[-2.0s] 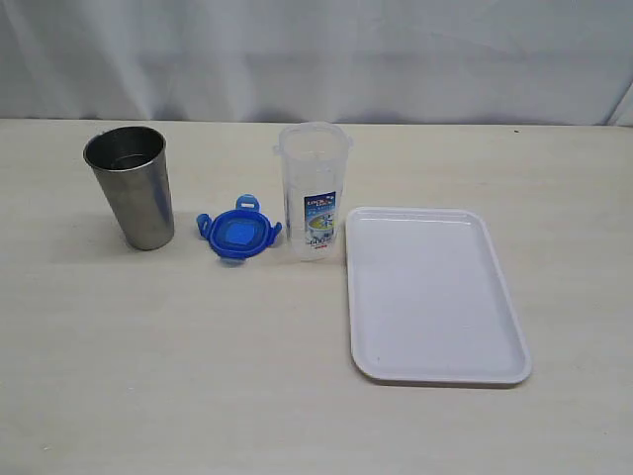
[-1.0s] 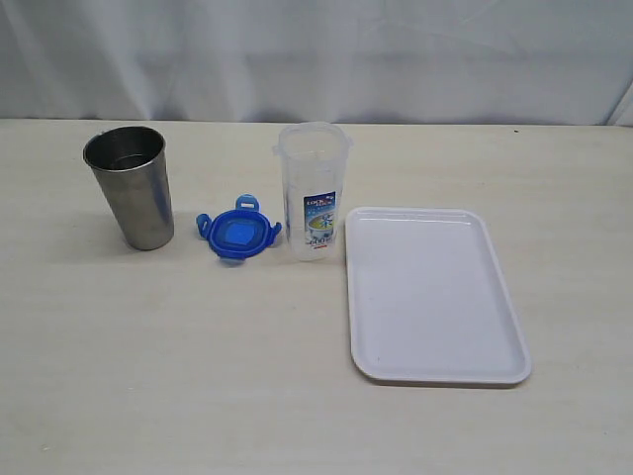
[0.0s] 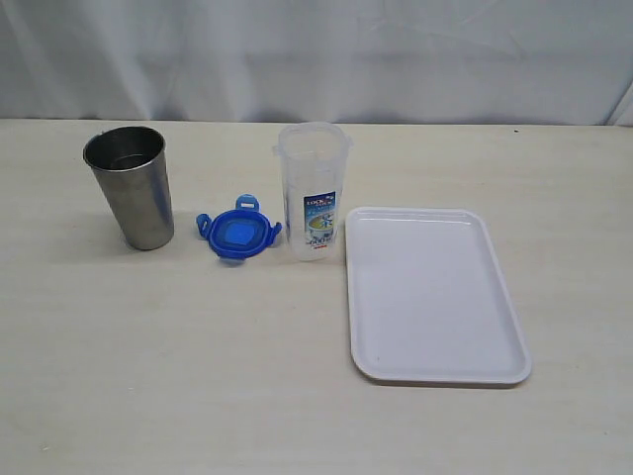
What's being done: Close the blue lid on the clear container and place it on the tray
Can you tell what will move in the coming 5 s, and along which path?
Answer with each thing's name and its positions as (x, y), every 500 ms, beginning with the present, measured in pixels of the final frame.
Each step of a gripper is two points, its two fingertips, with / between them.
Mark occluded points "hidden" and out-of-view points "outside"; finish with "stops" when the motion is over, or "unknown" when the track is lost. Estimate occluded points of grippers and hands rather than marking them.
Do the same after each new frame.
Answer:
stainless steel cup: (133, 186) (133, 186) (133, 186) (133, 186) (138, 184) (144, 185) (146, 185) (147, 186) (160, 172) (188, 131) (218, 93)
robot's left gripper: outside outside/(24, 156) (19, 184)/(99, 209) (80, 183)/(143, 209) (114, 152)/(172, 179) (125, 146)/(183, 173) (130, 151)/(180, 173) (135, 150)/(183, 171) (133, 128)/(184, 153) (150, 84)/(202, 109) (212, 41)/(264, 74)

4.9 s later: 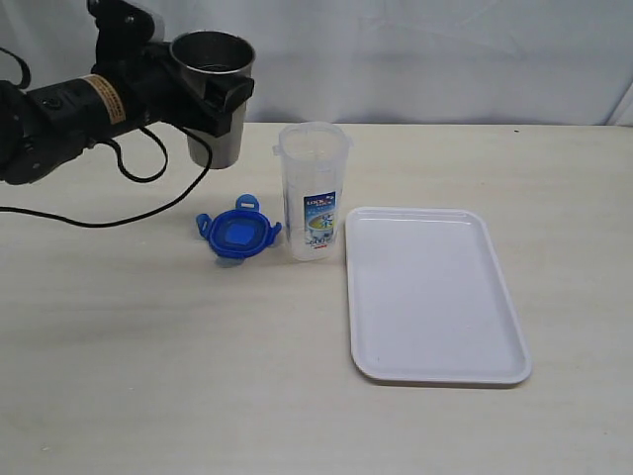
stainless steel cup: (213, 96) (241, 81) (250, 78) (252, 83) (251, 84) (250, 84) (251, 83) (255, 79) (258, 85) stops
robot's left gripper: (202, 50)/(254, 82) (232, 33)/(282, 74) (247, 33)/(293, 86) (251, 40)/(292, 98) (252, 37)/(290, 100) (253, 36)/(288, 102) (254, 36)/(289, 101) (255, 32)/(296, 93) (266, 41)/(302, 105) (269, 40)/(301, 108) (268, 43)/(294, 114)

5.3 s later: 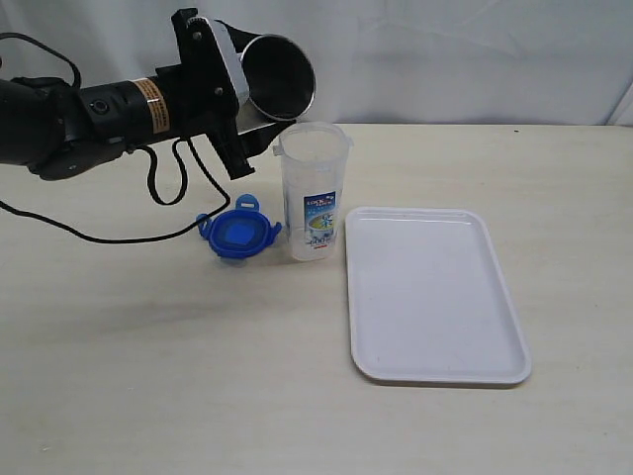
stainless steel cup: (255, 90) (255, 90) (254, 89) (254, 89) (252, 89) (251, 90) (252, 91) (266, 94) (266, 91) (261, 87) (243, 85)
robot's left gripper: (269, 43)/(292, 116) (269, 43)/(291, 116) (271, 42)/(290, 116) (272, 42)/(289, 116) (272, 43)/(287, 118) (271, 45)/(285, 120) (270, 45)/(285, 119) (288, 50)/(304, 125) (283, 47)/(299, 122) (276, 42)/(293, 116) (248, 36)/(288, 98)

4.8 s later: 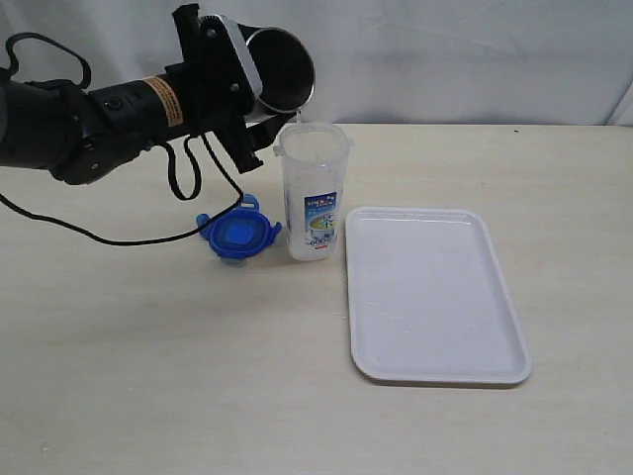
stainless steel cup: (258, 84) (218, 88) (149, 105) (117, 128) stops
robot's left gripper: (265, 37)/(292, 107) (199, 43)/(253, 81) (129, 66)/(185, 79) (95, 92)/(148, 104) (95, 90)/(148, 103) (95, 93)/(147, 104) (87, 102)/(152, 116) (72, 106)/(140, 122) (57, 146)/(129, 159) (20, 104)/(106, 131) (33, 138)/(123, 175)

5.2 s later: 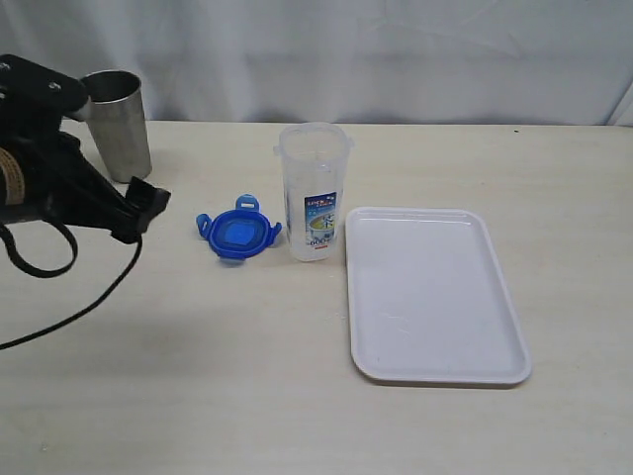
robot's left gripper: (85, 163)/(167, 204) (140, 215)/(181, 228) (144, 217)/(185, 227) (177, 209)/(213, 210) (183, 219)/(207, 222) (183, 218)/(214, 221) (193, 220)/(224, 224) (192, 224)/(223, 228) (191, 208)/(222, 212) (198, 219)/(214, 221) (207, 220)/(209, 221)

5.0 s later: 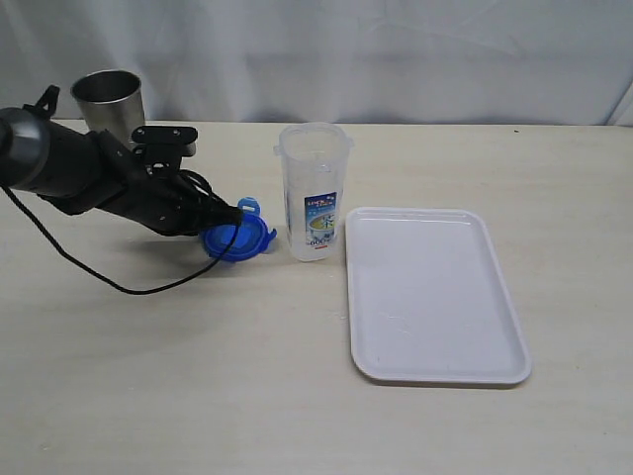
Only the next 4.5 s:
blue clip lid: (235, 235) (223, 194) (209, 126) (249, 83) (282, 62) (290, 50) (314, 82) (308, 85) (321, 94) (313, 96)
robot's left gripper: (207, 220)/(209, 221) (210, 180)/(212, 181) (191, 82)/(193, 83) (223, 21)/(226, 24) (285, 27)/(287, 30) (279, 34)/(281, 37) (313, 43)/(314, 46) (302, 51)/(303, 54) (316, 52)/(316, 55) (304, 52)/(304, 56)

